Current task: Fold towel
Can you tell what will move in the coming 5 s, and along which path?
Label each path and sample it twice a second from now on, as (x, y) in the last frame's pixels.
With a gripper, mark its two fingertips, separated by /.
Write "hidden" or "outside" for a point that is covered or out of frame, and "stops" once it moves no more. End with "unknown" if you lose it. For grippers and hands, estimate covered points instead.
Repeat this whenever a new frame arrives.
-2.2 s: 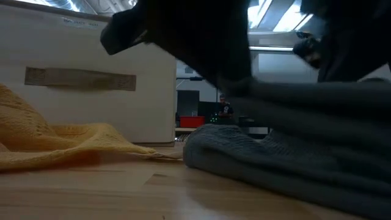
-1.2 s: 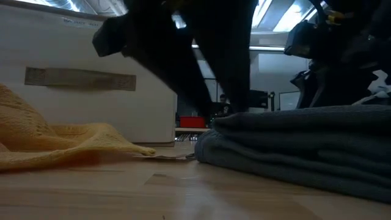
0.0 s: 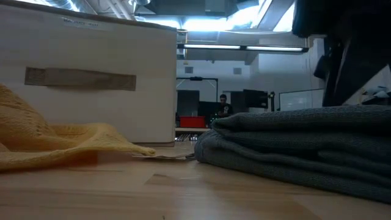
gray towel: (309, 150) (323, 147) (337, 145) (351, 142) (366, 147) (380, 153) (389, 156) stops
robot's left gripper: outside outside outside outside outside outside outside (174, 10)/(174, 10) (160, 49)/(160, 49) (157, 56)/(157, 56) (158, 52)/(159, 52)
robot's right gripper: (333, 102)/(324, 113) (362, 177)/(354, 170) (371, 142)/(358, 129) (385, 148)/(375, 136) outside outside outside outside outside outside outside

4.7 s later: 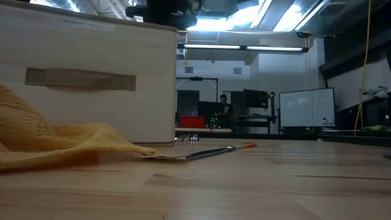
beige fabric storage box: (84, 79) (84, 79) (98, 80) (120, 82) (143, 83) (178, 88) (203, 90) (209, 90) (209, 90) (211, 95) (216, 96)
orange-handled knife: (220, 151) (220, 151) (228, 152) (243, 153) (257, 154) (246, 153) (236, 152) (235, 152) (235, 152) (235, 152) (239, 149)
robot's left gripper: (160, 51)/(160, 51) (156, 55)/(156, 55) (145, 71)/(145, 71) (171, 82)/(171, 82) (217, 78)/(217, 78) (250, 85)/(250, 85) (272, 58)/(272, 58) outside outside outside (166, 7)/(166, 7)
robot's right gripper: outside outside outside outside outside outside (384, 34)/(371, 38) outside/(287, 3) outside (205, 45)/(212, 47) (262, 77)/(265, 74)

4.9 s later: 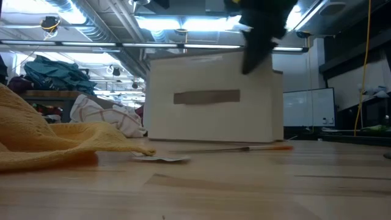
beige fabric storage box: (215, 97) (218, 96) (218, 96) (218, 96) (216, 95) (212, 95) (213, 94) (235, 97) (240, 98) (247, 99) (254, 98)
orange-handled knife: (236, 149) (250, 148) stops
robot's left gripper: (166, 7)/(166, 7) (168, 18)/(168, 18) (195, 42)/(195, 42) (186, 64)/(186, 64) (185, 65)/(185, 65) (185, 65)/(185, 65) (184, 66)/(184, 66) (185, 65)/(185, 65) (189, 60)/(189, 60) (210, 34)/(210, 34) (214, 19)/(214, 19)
robot's right gripper: (244, 74)/(249, 72) (266, 52)/(270, 52) (242, 9)/(251, 13) (239, 46)/(246, 49) (248, 62)/(255, 64) (237, 58)/(245, 57) (231, 68)/(238, 70) (284, 76)/(286, 72) (290, 78)/(291, 74) (290, 77)/(291, 72) (287, 68)/(287, 64)

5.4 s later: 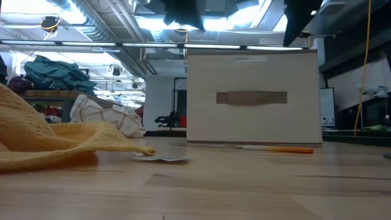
robot's left gripper: (203, 30)/(203, 30) (160, 62)/(163, 62) (158, 83)/(161, 84) (153, 98)/(155, 101) (131, 100)/(131, 102) (139, 113)/(139, 116) (134, 118)/(134, 121) (134, 120)/(134, 120) (132, 119)/(132, 119) (134, 119)/(134, 119) (134, 119)/(134, 121)
robot's right gripper: (284, 47)/(284, 46) (293, 12)/(286, 19) outside outside outside outside stops

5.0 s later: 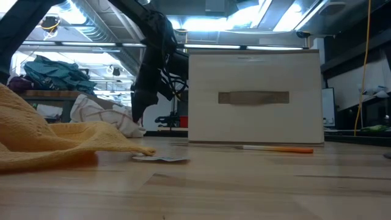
white checked towel: (105, 119) (105, 119) (105, 119) (107, 114) (110, 107) (107, 90) (108, 75) (113, 77) (92, 77) (66, 93) (68, 109)
robot's left gripper: (134, 119)/(134, 121) (134, 119)/(135, 122) (127, 128)/(127, 130) (127, 128)/(127, 128) (119, 85)/(119, 85) outside outside outside outside outside outside
robot's right gripper: outside outside outside outside outside outside outside outside outside outside (110, 48)/(118, 52)

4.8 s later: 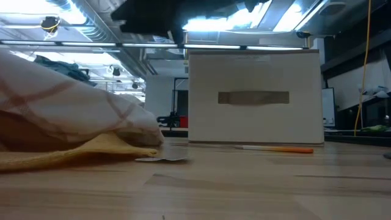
robot's right gripper: (112, 19)/(121, 30) (127, 77)/(130, 69) (146, 108)/(143, 95) (134, 106)/(133, 92) (125, 101)/(125, 90) (128, 103)/(127, 93) (133, 100)/(132, 90) (133, 99)/(130, 88) (128, 102)/(124, 91) (122, 103)/(118, 91) (130, 113)/(125, 102)

